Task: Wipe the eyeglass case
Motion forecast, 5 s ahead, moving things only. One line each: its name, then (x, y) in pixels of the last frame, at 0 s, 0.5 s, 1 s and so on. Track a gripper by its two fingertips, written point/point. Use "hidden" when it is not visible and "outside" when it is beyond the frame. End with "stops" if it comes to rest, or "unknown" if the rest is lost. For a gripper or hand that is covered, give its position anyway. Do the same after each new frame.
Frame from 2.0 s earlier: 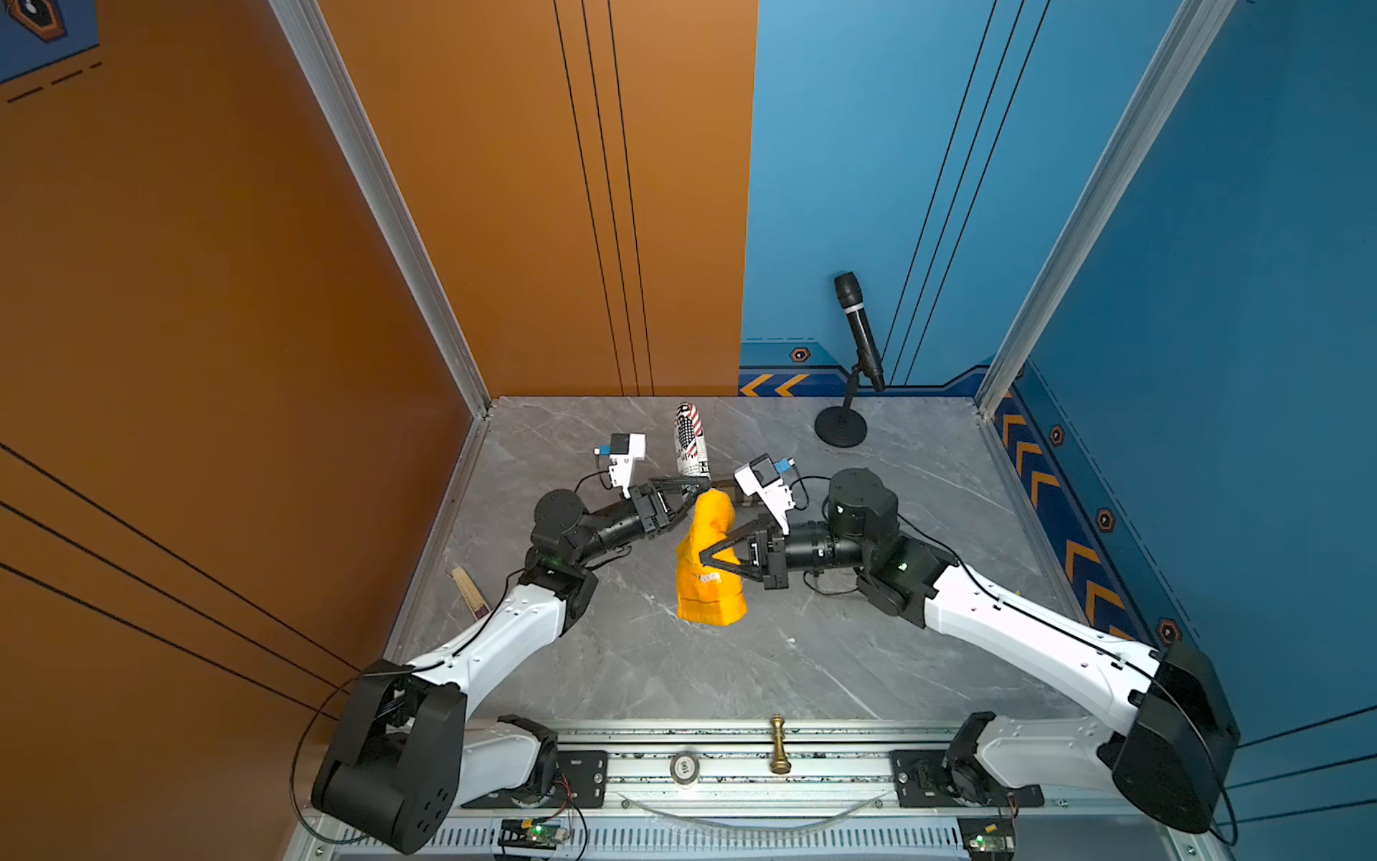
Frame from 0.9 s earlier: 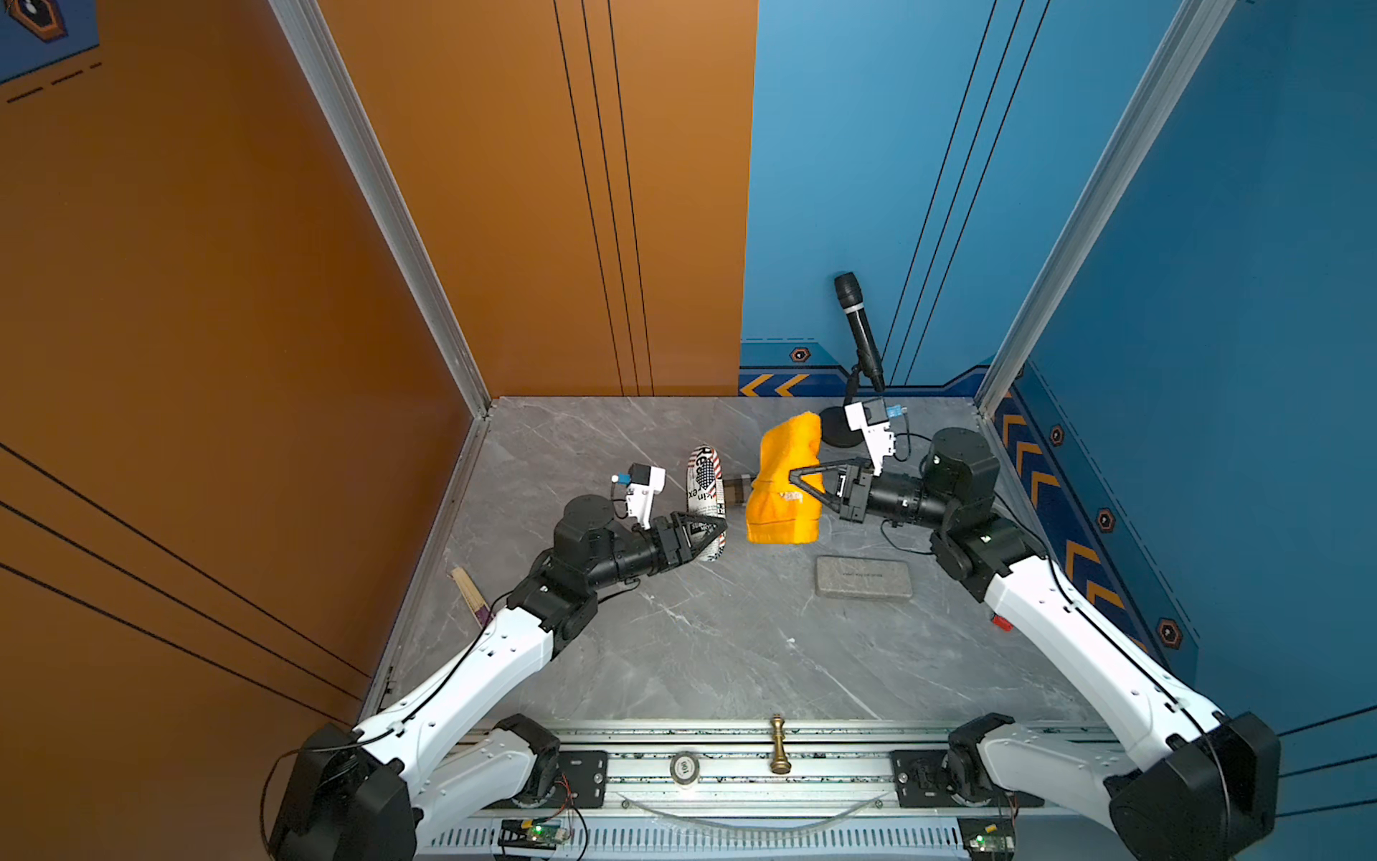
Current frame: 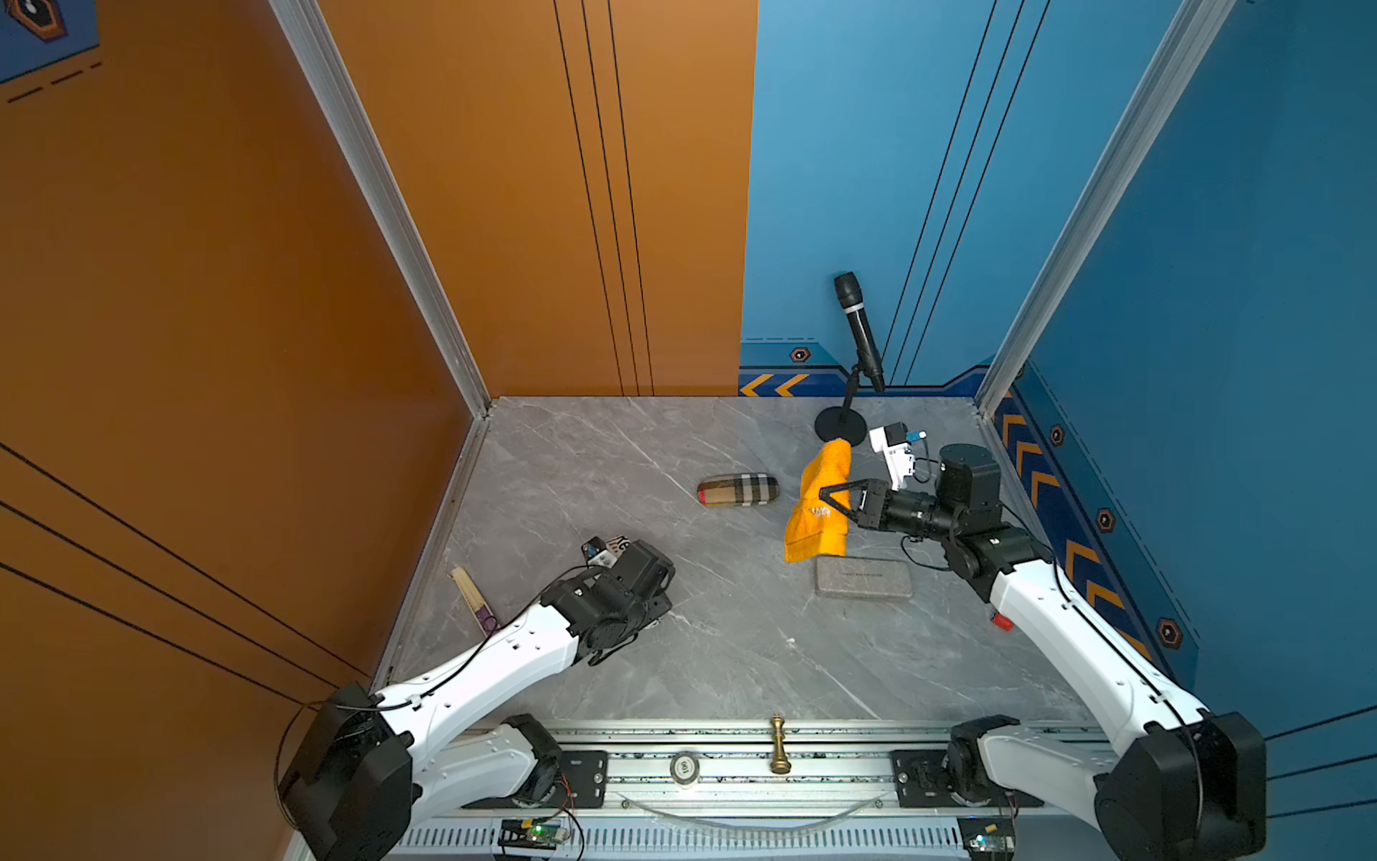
orange cloth: (818, 504) (811, 510) (810, 511) (810, 511) (807, 512) (804, 514) (800, 515) (797, 516) (793, 516) (796, 520) (775, 539)
newspaper-print eyeglass case: (611, 575) (613, 598) (620, 605) (627, 605) (630, 610) (633, 616) (636, 617) (637, 617) (638, 616) (649, 601) (690, 574)
robot's left gripper: (630, 613)/(658, 593) (623, 642)/(650, 620) (633, 644)/(667, 613) (658, 637)/(698, 600) (688, 625)/(730, 596) (634, 607)/(685, 607) (605, 631)/(654, 640) (611, 639)/(657, 650) (615, 642)/(655, 653) (623, 638)/(655, 647) (685, 586)/(714, 605)
robot's right gripper: (823, 493)/(824, 493) (815, 499)/(816, 499) (814, 499)/(815, 499) (817, 499)/(818, 499) (821, 501)/(822, 502) (808, 509)/(809, 510) (788, 506)/(789, 506) (787, 504)/(788, 504) (786, 505)/(788, 505) (788, 505)/(790, 505) (758, 527)/(759, 526)

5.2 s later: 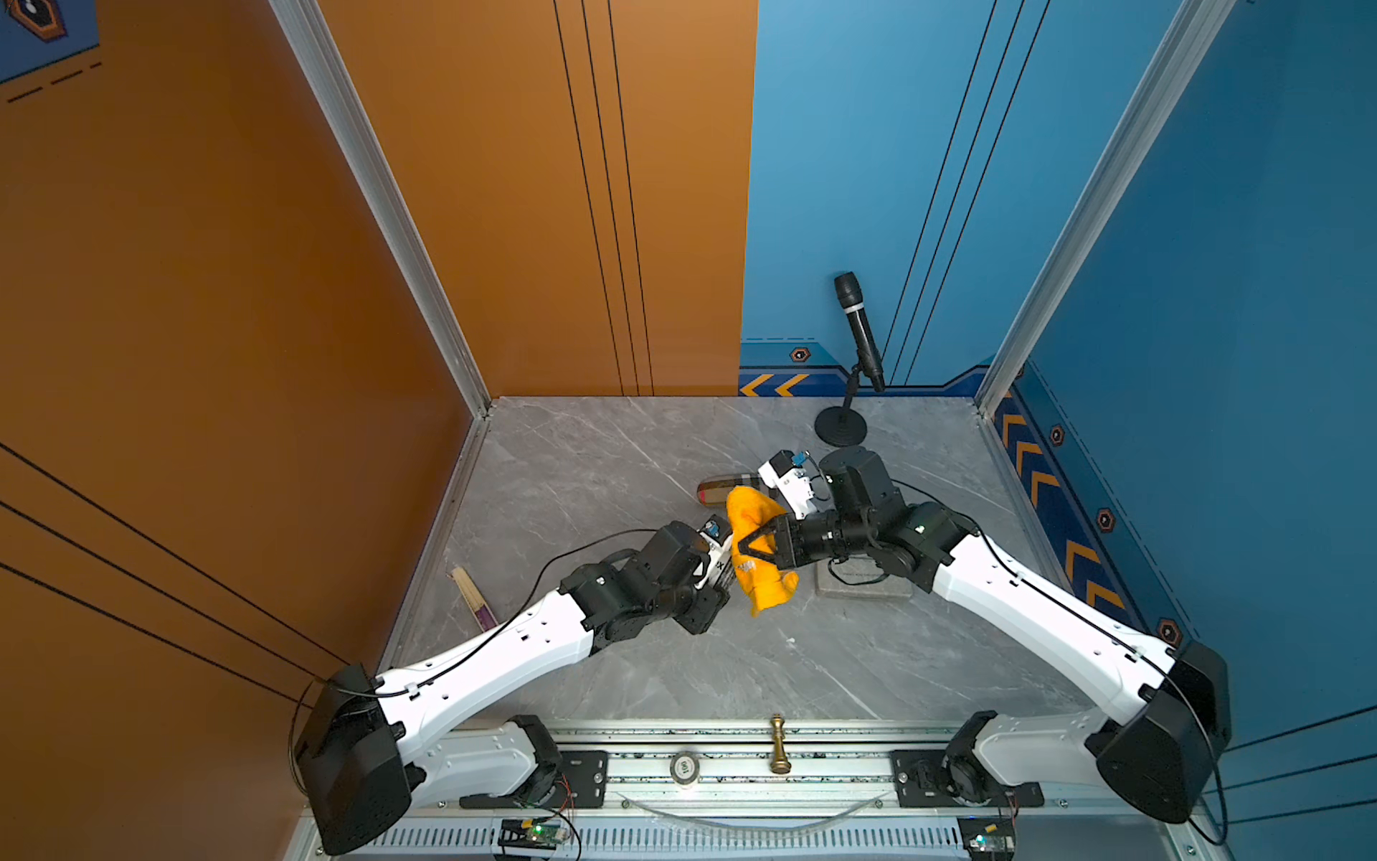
orange cloth: (760, 549) (764, 557) (759, 553) (755, 549) (776, 540) (796, 532) (760, 546) (767, 530) (778, 519) (807, 499) (809, 486)
newspaper-print eyeglass case: (712, 562) (721, 564) (727, 564) (734, 564) (732, 556) (729, 549) (737, 554) (747, 552) (751, 547) stops
robot's left gripper: (699, 577)/(727, 599) (701, 572)/(726, 598) (708, 572)/(730, 601) (711, 571)/(734, 600) (705, 565)/(730, 593) (696, 557)/(722, 582) (712, 556)/(736, 567) (725, 563)/(746, 569) (727, 564)/(746, 568) (728, 556)/(746, 557) (739, 545)/(762, 562)
robot's right gripper: (743, 546)/(745, 546) (744, 557)/(745, 557) (718, 556)/(719, 556) (736, 549)/(737, 549) (749, 538)/(751, 538) (790, 520)/(791, 520) (738, 552)/(739, 551) (752, 536)/(753, 535) (781, 515)/(782, 515) (794, 501)/(795, 500) (834, 454)/(835, 454)

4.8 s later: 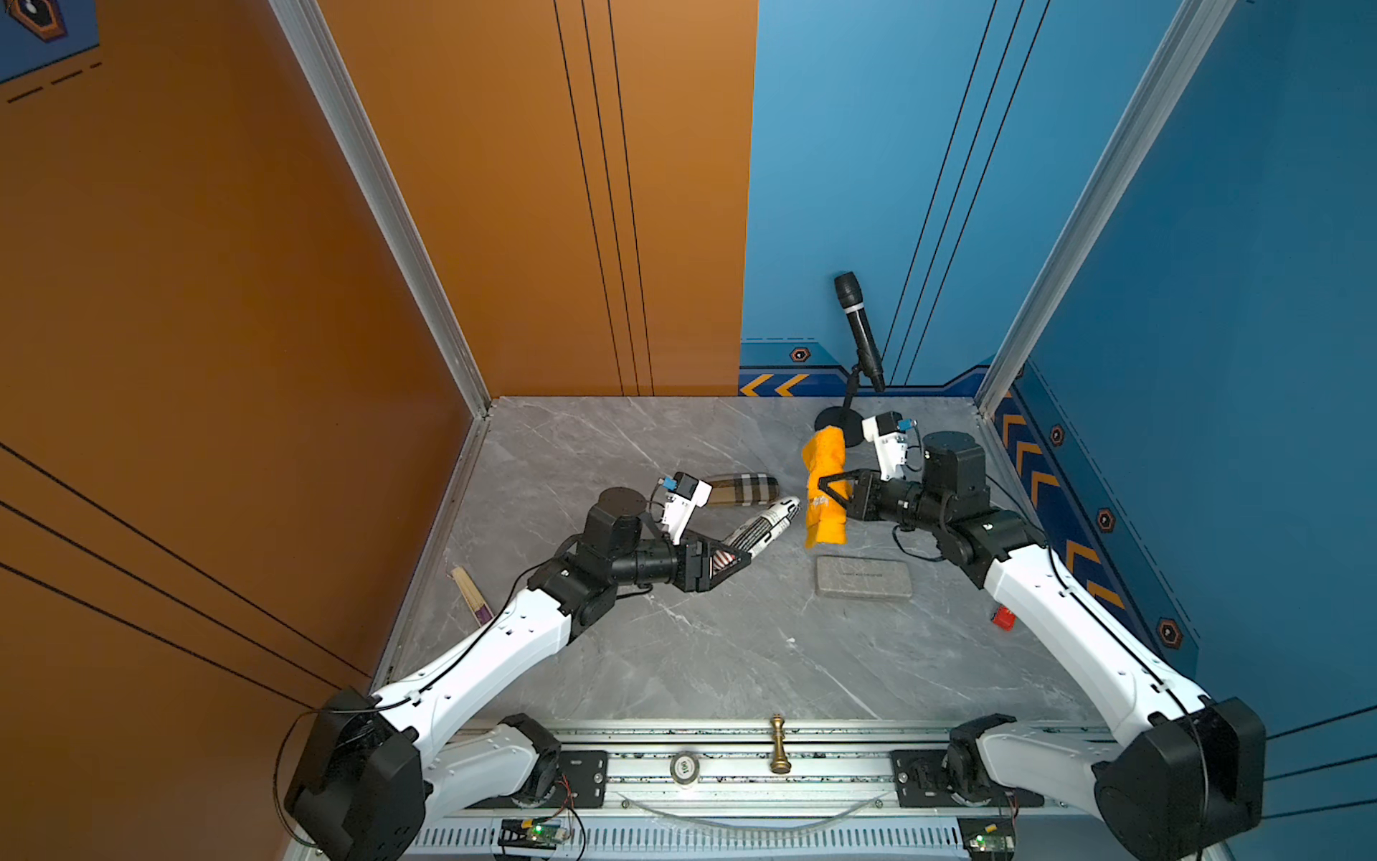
orange cloth: (824, 486) (786, 485) (758, 511) (752, 522) (760, 517) (768, 512) (773, 518) (752, 550) (741, 523) (758, 473) (814, 469)
newspaper-print eyeglass case: (755, 534) (767, 554) (769, 561) (763, 565) (756, 560) (750, 555) (733, 543) (699, 515) (709, 515) (722, 527) (740, 559)
robot's left gripper: (731, 552)/(749, 560) (747, 550)/(764, 584) (739, 553)/(743, 582) (729, 551)/(735, 580) (701, 540)/(720, 569) (709, 551)/(729, 583) (694, 555)/(717, 586) (648, 528)/(680, 546) (690, 541)/(709, 544) (708, 555)/(723, 561) (706, 570)/(725, 587)
robot's right gripper: (823, 482)/(824, 482) (801, 461)/(803, 461) (759, 520)/(761, 519) (740, 525)/(741, 524) (798, 516)/(800, 517) (786, 512)/(787, 512) (771, 512)/(772, 512) (785, 525)/(786, 525) (729, 515)/(730, 515) (748, 472)/(749, 472) (836, 450)/(837, 451)

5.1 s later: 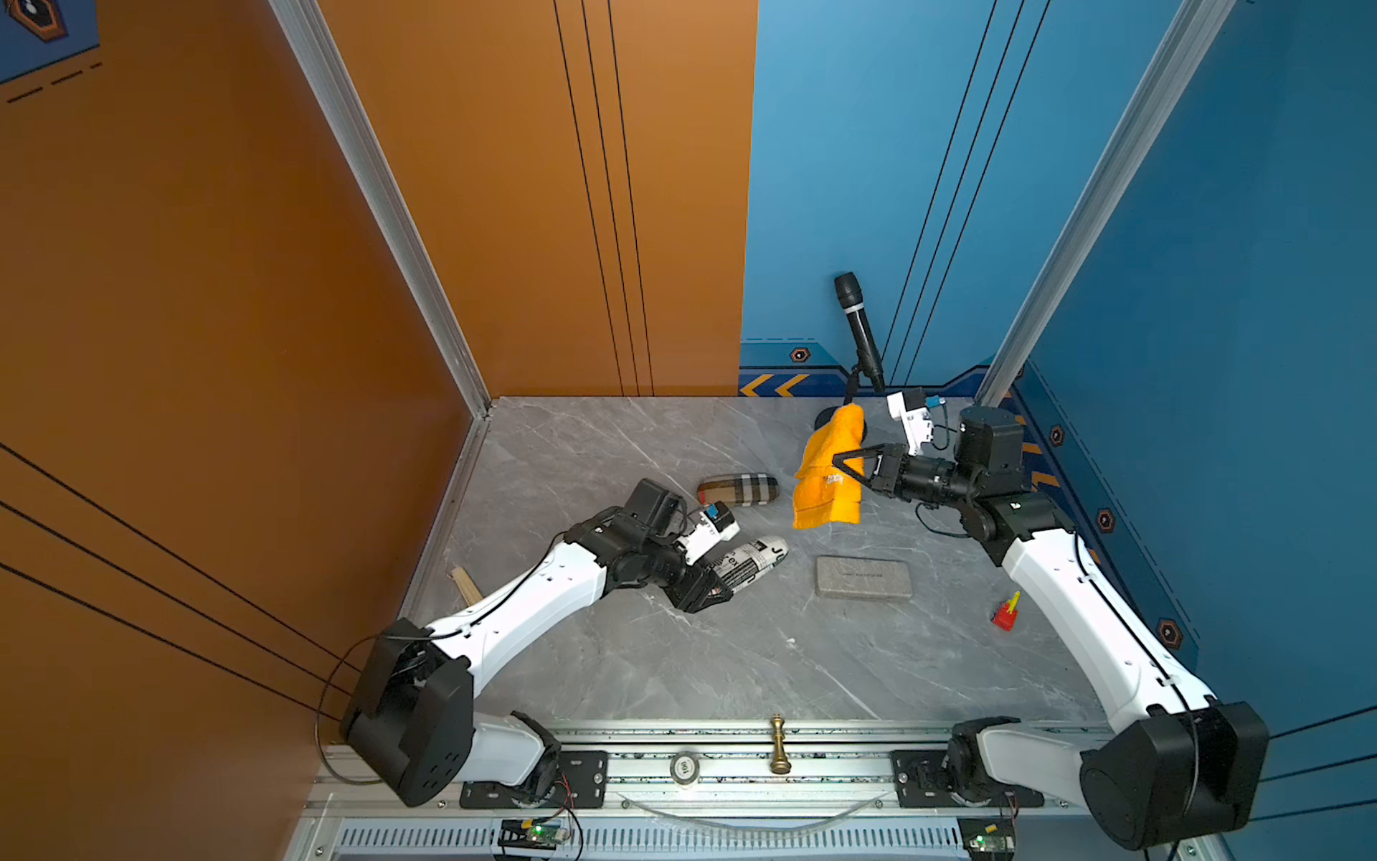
orange cloth: (828, 469) (833, 482) (832, 489) stops
newspaper-print eyeglass case: (744, 566) (731, 588) stops
robot's left gripper: (711, 573)/(728, 596) (703, 576)/(711, 607) (709, 585)/(713, 617) (704, 574)/(710, 625) (690, 526)/(712, 578) (690, 475)/(722, 515) (717, 454)/(734, 495) (718, 475)/(730, 513) stops
robot's right gripper: (837, 459)/(837, 460) (836, 472)/(837, 472) stops

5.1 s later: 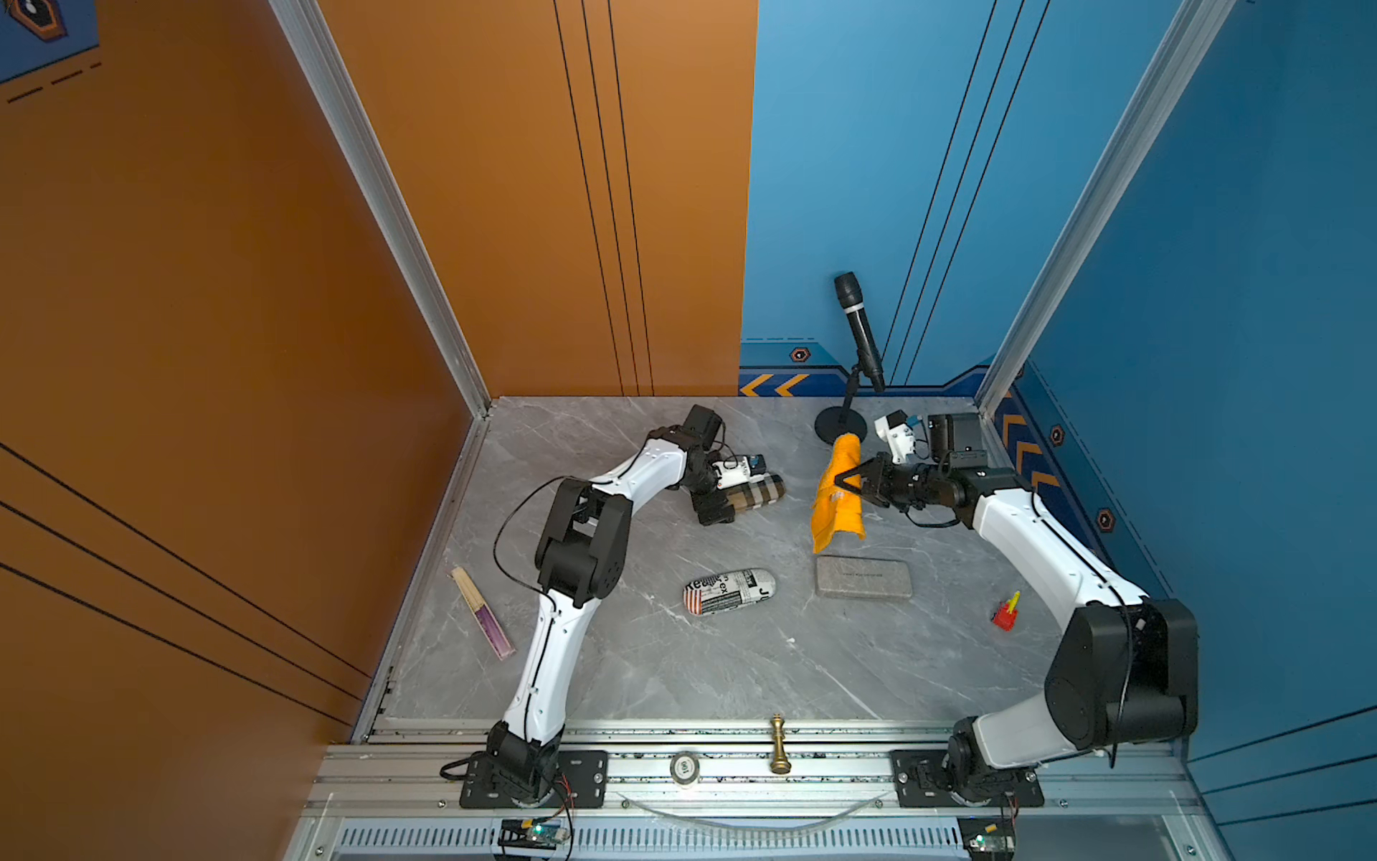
orange cloth: (837, 493) (837, 493) (835, 495) (824, 497) (799, 521) (790, 527) (804, 517) (814, 512) (791, 525) (799, 515) (820, 489)
plaid eyeglass case: (744, 495) (747, 495) (751, 508) (780, 517) stops
robot's left gripper: (722, 482)/(731, 520) (729, 483)/(737, 513) (731, 499)/(738, 525) (773, 505)/(782, 538) (760, 515)/(775, 548) (758, 509)/(774, 541) (751, 516)/(767, 549) (743, 497)/(765, 523) (747, 515)/(768, 531) (751, 524)/(771, 538) (752, 527)/(771, 536)
robot's right gripper: (838, 480)/(840, 481) (838, 481)/(840, 481) (834, 483)/(835, 483) (803, 493)/(804, 493) (811, 512)/(813, 512) (802, 508)/(803, 509) (772, 520)/(773, 520) (809, 509)/(810, 509) (791, 512)/(793, 511) (799, 504)/(801, 504) (782, 504)/(783, 503)

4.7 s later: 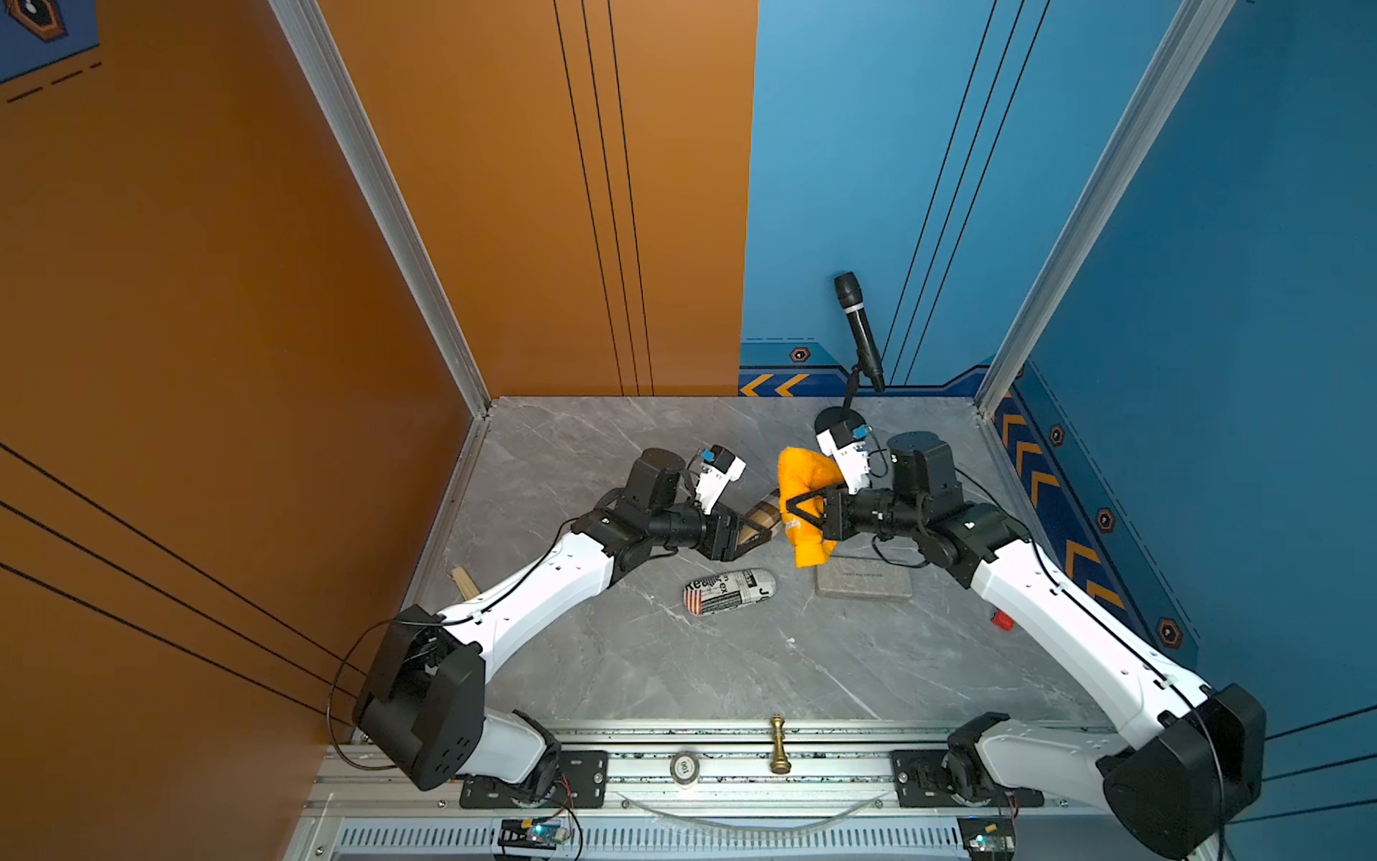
orange cloth: (809, 504) (829, 476) (843, 458) (822, 466) (782, 491) (779, 511) (794, 524) (810, 538) (802, 526) (793, 519) (779, 505)
plaid eyeglass case: (764, 521) (775, 522) (788, 534) (784, 552) (789, 547) (786, 542) (774, 541) (761, 541) (752, 538) (747, 532) (752, 542)
robot's left gripper: (751, 526)/(771, 537) (752, 533)/(770, 543) (758, 533)/(778, 561) (751, 537)/(758, 573) (775, 527)/(775, 556) (777, 531)/(773, 556) (762, 539)/(762, 569) (731, 526)/(739, 559) (738, 533)/(749, 567) (718, 521)/(736, 555) (738, 544)/(753, 581)
robot's right gripper: (789, 505)/(790, 505) (823, 481)/(824, 480) (844, 448)/(845, 448) (829, 456)/(831, 456) (764, 493)/(765, 493) (808, 508)/(810, 508) (770, 523)/(772, 523) (826, 528)/(828, 528) (804, 510)/(805, 510) (798, 515)/(800, 516) (784, 497)/(785, 497)

